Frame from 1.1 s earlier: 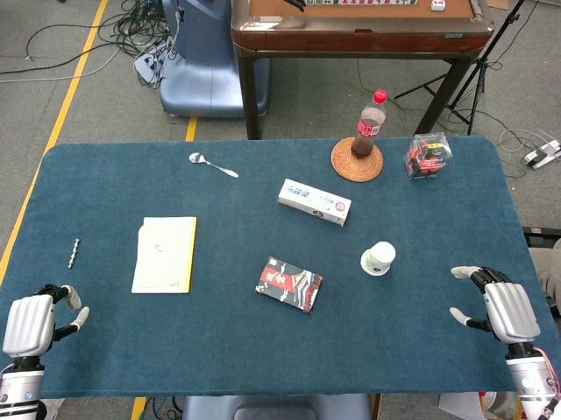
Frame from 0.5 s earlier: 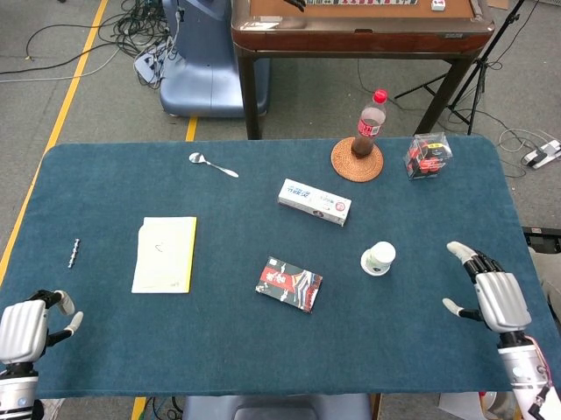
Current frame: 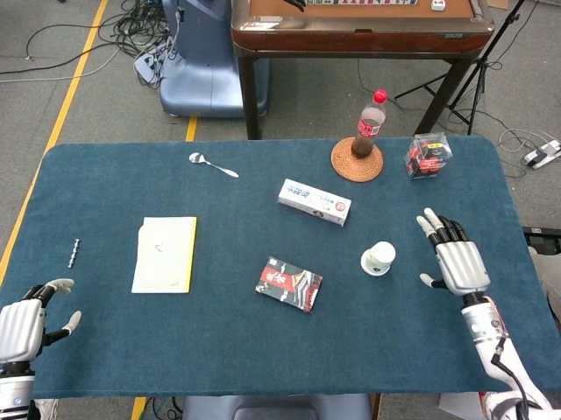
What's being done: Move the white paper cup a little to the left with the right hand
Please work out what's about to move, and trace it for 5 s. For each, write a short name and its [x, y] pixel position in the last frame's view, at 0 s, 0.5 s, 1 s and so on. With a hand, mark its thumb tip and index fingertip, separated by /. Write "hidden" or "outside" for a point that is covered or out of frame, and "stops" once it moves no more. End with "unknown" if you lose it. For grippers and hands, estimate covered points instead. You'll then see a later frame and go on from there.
white paper cup: [378, 259] [378, 259] [376, 258] [360, 255] [345, 252] [333, 249] [326, 249] [326, 249] [326, 249] [314, 241] [313, 242]
right robot hand: [421, 276]/[418, 218] [401, 265]/[394, 211] [390, 261]/[381, 210] [374, 259]/[365, 210] [352, 259]/[341, 208] [332, 257]/[318, 207] [316, 257]/[299, 207] [333, 258]/[317, 208] [332, 256]/[319, 207] [315, 249]/[300, 199] [329, 256]/[312, 201]

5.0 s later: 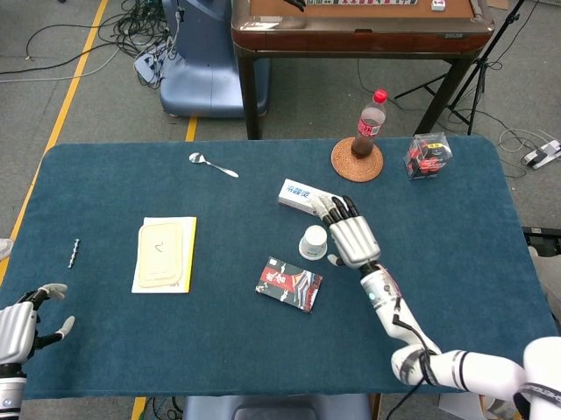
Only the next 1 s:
left robot hand: [73, 318]/[67, 287] [68, 307]/[63, 277] [61, 307]/[55, 277]
right robot hand: [329, 256]/[312, 201] [411, 290]/[403, 230] [454, 313]/[457, 250]

